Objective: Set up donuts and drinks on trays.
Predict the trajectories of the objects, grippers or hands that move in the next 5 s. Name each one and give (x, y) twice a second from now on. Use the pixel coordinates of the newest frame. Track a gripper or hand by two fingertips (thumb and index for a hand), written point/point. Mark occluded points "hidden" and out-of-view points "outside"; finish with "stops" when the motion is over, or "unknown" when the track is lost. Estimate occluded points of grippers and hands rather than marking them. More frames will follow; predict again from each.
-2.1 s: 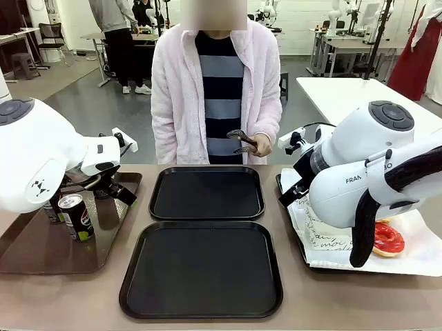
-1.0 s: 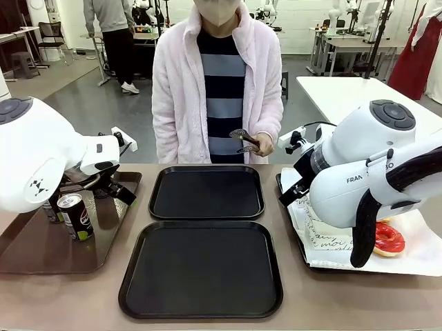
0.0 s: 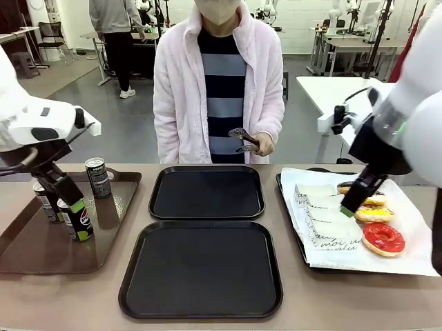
chocolate glazed donut: (354, 188) (354, 188) (354, 188) (354, 188) (354, 188) (354, 188) (354, 185) (347, 163) (323, 133) (287, 130) (217, 146)
white paper holder with script: (316, 195) (316, 195) (316, 195) (316, 195) (316, 195) (316, 195) (316, 195) (316, 195) (309, 190) (267, 168) (211, 166)
metal tongs: (247, 141) (247, 141) (245, 142) (247, 143) (298, 138) (368, 151) (366, 165) (348, 153) (315, 139) (289, 135) (241, 142)
hand on the left: outside outside outside outside outside outside outside (223, 150)/(223, 158) (291, 179)/(293, 191) (252, 163)/(254, 171) (195, 154)/(197, 165)
hand on the right: (253, 139)/(255, 153) (253, 139)/(255, 153) (253, 140)/(255, 154) (255, 141)/(257, 155) (302, 133)/(308, 144) (362, 145)/(378, 152) (360, 157)/(374, 163) (342, 150)/(351, 155) (303, 139)/(312, 147) (285, 136)/(293, 145) (255, 137)/(255, 147)
robot's left gripper: (79, 208)/(56, 188) (79, 209)/(55, 190) (45, 184)/(37, 193) outside outside outside outside outside outside (43, 149)/(16, 164) (81, 199)/(46, 199)
robot's right gripper: (371, 188)/(346, 213) (379, 192)/(352, 209) outside outside outside outside stops

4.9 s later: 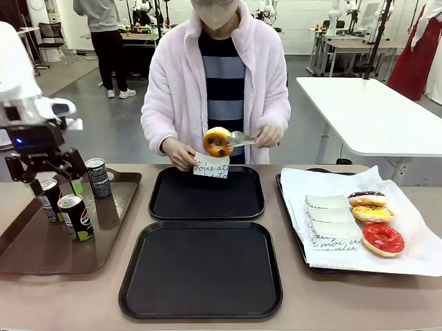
black Pepsi can: (76, 217) (76, 217) (76, 217) (76, 217) (76, 218) (73, 219) (65, 197) (68, 190) (100, 203) (131, 216) (160, 229)
chocolate glazed donut: (218, 142) (210, 159) (223, 201) (236, 242) (246, 275) stops
white paper holder with script: (211, 165) (211, 170) (222, 210) (234, 249) (244, 281) stops
white paper holder with script: (327, 208) (327, 208) (327, 208) (327, 208) (327, 208) (327, 208) (327, 208) (309, 202) (265, 189) (220, 176) (188, 164)
metal tongs: (242, 141) (238, 146) (246, 144) (253, 142) (257, 140) (247, 139) (258, 140) (278, 141) (298, 144) (318, 148) (357, 155)
hand on the left: (195, 153)/(198, 164) (195, 155)/(196, 166) (193, 155)/(193, 165) (192, 155)/(190, 163) (189, 151)/(187, 158) (182, 133)/(183, 139) (200, 142)/(202, 148) (216, 152)/(219, 160) (201, 154)/(204, 164) (185, 156)/(189, 168) (171, 156)/(174, 166)
hand on the right: (256, 136)/(256, 146) (251, 141)/(251, 151) (251, 140)/(253, 151) (251, 139)/(256, 151) (249, 138)/(255, 151) (240, 137)/(244, 150) (248, 137)/(254, 150) (264, 138)/(273, 150) (282, 139)/(294, 151) (301, 141)/(315, 152) (344, 143)/(358, 153)
robot's left gripper: (77, 193)/(41, 195) (85, 203)/(50, 201) (85, 201)/(50, 200) (91, 205)/(58, 202) (83, 213)/(67, 212) (82, 214)/(63, 213) (75, 185)/(51, 184) (72, 182)/(46, 182) (79, 185)/(54, 184) (134, 198)/(110, 193) (173, 226)/(152, 220)

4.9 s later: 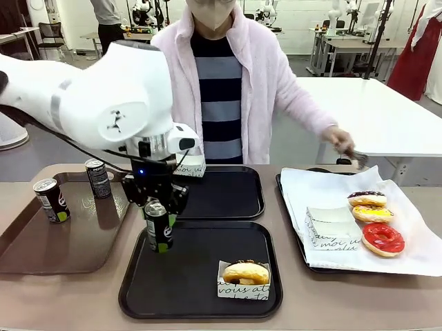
black Pepsi can: (159, 227) (165, 235) stops
chocolate donut with sprinkles: (367, 199) (367, 199) (365, 199) (329, 161) (212, 149) (204, 156) (218, 167) (232, 185) (238, 192) stops
white paper holder with script: (187, 165) (192, 159) (194, 158) (202, 163) (207, 166) (206, 165) (219, 177) (233, 194) (239, 202) stops
metal tongs: (350, 154) (386, 158) (392, 168) (345, 147) (241, 144) (235, 146) (257, 137) (267, 132) (261, 133) (249, 134) (251, 133)
hand on the left: (171, 156)/(174, 166) outside outside outside (193, 150)/(193, 165) (192, 148)/(192, 163) (202, 163)/(205, 176) (216, 179)/(219, 193) (203, 158)/(200, 168) (176, 134)/(173, 139) (186, 137)/(183, 143)
hand on the right: (334, 143)/(347, 152) (384, 146)/(401, 153) (391, 157)/(403, 170) (349, 137)/(356, 147) (255, 137)/(256, 147) (244, 137)/(244, 146) (253, 133)/(258, 144) (257, 131)/(264, 143) (252, 131)/(259, 143) (240, 133)/(246, 145) (243, 133)/(248, 145)
robot's left gripper: (169, 224)/(148, 217) (176, 233)/(156, 226) (181, 235)/(154, 224) (180, 234)/(149, 222) (132, 207)/(95, 195) (80, 204)/(40, 199) (78, 206)/(39, 201) (64, 184)/(28, 183) (59, 164)/(26, 165) (60, 163)/(27, 164) (61, 176)/(29, 176)

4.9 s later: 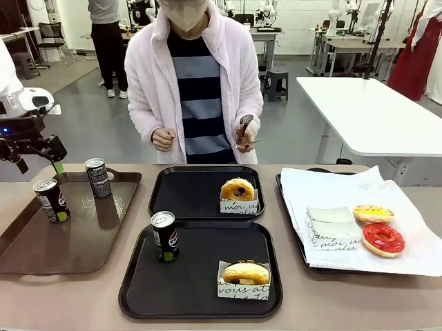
black Pepsi can: (52, 201) (52, 201) (51, 201) (50, 202) (46, 201) (31, 178) (23, 164) (43, 156) (97, 161) (129, 168) (94, 183)
yellow glazed donut: (373, 214) (373, 214) (373, 214) (373, 214) (373, 214) (373, 214) (373, 208) (341, 164) (239, 128) (211, 143) (226, 188)
white paper holder with script: (331, 221) (331, 221) (327, 215) (310, 186) (257, 159) (194, 141) (198, 140) (202, 145) (205, 152) (209, 155) (225, 196)
metal tongs: (247, 133) (268, 135) (285, 137) (293, 140) (303, 149) (317, 176) (327, 188) (313, 164) (258, 134) (244, 131) (255, 129)
hand on the left: (175, 134)/(172, 139) (232, 149)/(229, 158) (278, 161)/(276, 172) (283, 155)/(284, 171) (242, 145)/(244, 160) (178, 131)/(182, 143) (182, 131)/(186, 142) (186, 135)/(191, 148) (189, 141)/(194, 152) (193, 143)/(198, 153) (205, 179)/(212, 193)
hand on the right: (239, 133)/(244, 145) (257, 133)/(264, 146) (274, 134)/(281, 147) (284, 135)/(289, 149) (299, 141)/(297, 157) (319, 167)/(306, 181) (326, 179)/(316, 192) (309, 162)/(303, 173) (269, 132)/(269, 143) (254, 127)/(258, 138) (257, 129)/(263, 140)
robot's left gripper: (60, 173)/(28, 173) (63, 187)/(31, 187) (65, 194)/(33, 193) (53, 200)/(49, 199) (53, 202)/(44, 202) (44, 176)/(22, 176) (32, 153)/(7, 155) (50, 152)/(26, 152) (108, 159)/(88, 157) (140, 167)/(123, 164) (151, 179)/(136, 174)

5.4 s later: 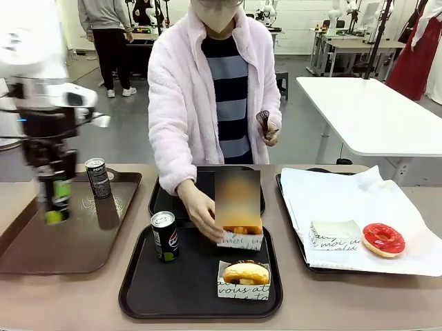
black Pepsi can: (54, 198) (52, 193) (58, 187) (87, 178) (93, 176) (119, 166) (96, 176) (83, 183) (92, 179) (109, 171) (142, 163)
red glazed donut: (383, 239) (383, 239) (383, 239) (383, 239) (383, 239) (383, 239) (383, 239) (383, 239) (385, 243) (364, 225) (257, 135)
white paper holder with script: (336, 236) (336, 236) (336, 236) (336, 236) (336, 236) (331, 228) (308, 189) (248, 157) (202, 145) (203, 143) (211, 147)
metal tongs: (267, 126) (264, 131) (259, 134) (251, 134) (261, 133) (282, 134) (293, 137) (315, 159) (345, 191) (348, 193) (275, 133)
hand on the left: (217, 214)/(226, 233) (195, 169)/(198, 180) (178, 132)/(175, 137) (177, 129)/(174, 135) (200, 136)/(198, 143) (269, 162)/(267, 174) (273, 163)/(274, 176) (231, 151)/(234, 164) (186, 136)/(190, 148) (187, 133)/(191, 146) (197, 136)/(201, 149)
hand on the right: (261, 130)/(270, 141) (256, 132)/(264, 143) (249, 134)/(257, 145) (242, 134)/(249, 145) (252, 133)/(259, 143) (275, 130)/(281, 144) (290, 129)/(293, 144) (315, 147)/(313, 161) (344, 179)/(335, 186) (348, 184)/(338, 188) (284, 129)/(289, 141)
robot's left gripper: (67, 194)/(51, 187) (36, 197)/(21, 188) (70, 186)/(53, 179) (97, 178)/(79, 172) (96, 179)/(78, 173) (140, 164)/(123, 159) (110, 179)/(94, 173) (93, 184)/(76, 176) (96, 182)/(80, 175) (120, 170)/(104, 164) (153, 161)/(136, 158)

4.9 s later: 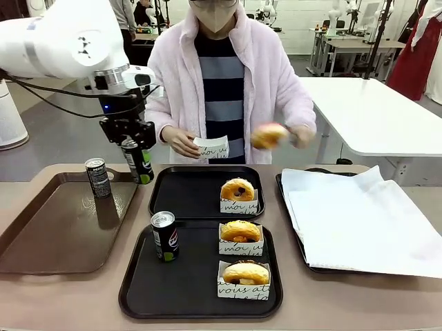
black Pepsi can: (138, 162) (155, 166) (157, 173) (113, 180) (94, 181) (127, 171) (155, 171) (171, 179) stops
red glazed donut: (269, 136) (211, 130) (221, 157) (230, 174) stops
white paper holder with script: (211, 148) (211, 144) (222, 165) (231, 179) stops
metal tongs: (282, 136) (247, 124) (264, 120) (273, 122) (270, 122) (258, 114) (255, 112) (253, 114) (260, 119) (260, 121) (258, 124)
hand on the left: (197, 137)/(201, 150) (195, 135)/(200, 144) (207, 155)/(212, 166) (215, 168)/(218, 179) (185, 161)/(182, 167) outside outside outside outside outside outside
hand on the right: (291, 131)/(296, 144) (259, 120)/(262, 130) (265, 126)/(268, 137) (267, 125)/(272, 136) (258, 128)/(261, 138) (245, 123)/(244, 134) (242, 121)/(240, 133) (241, 122)/(240, 134) (249, 125)/(250, 136) stops
robot's left gripper: (148, 161)/(131, 158) (165, 166)/(149, 163) (168, 176)/(152, 172) (125, 179)/(111, 174) (94, 180)/(81, 174) (136, 172)/(121, 166) (166, 170)/(150, 166) (182, 180)/(163, 175) (186, 181)/(163, 175) (186, 179)/(162, 172) (158, 173)/(132, 164)

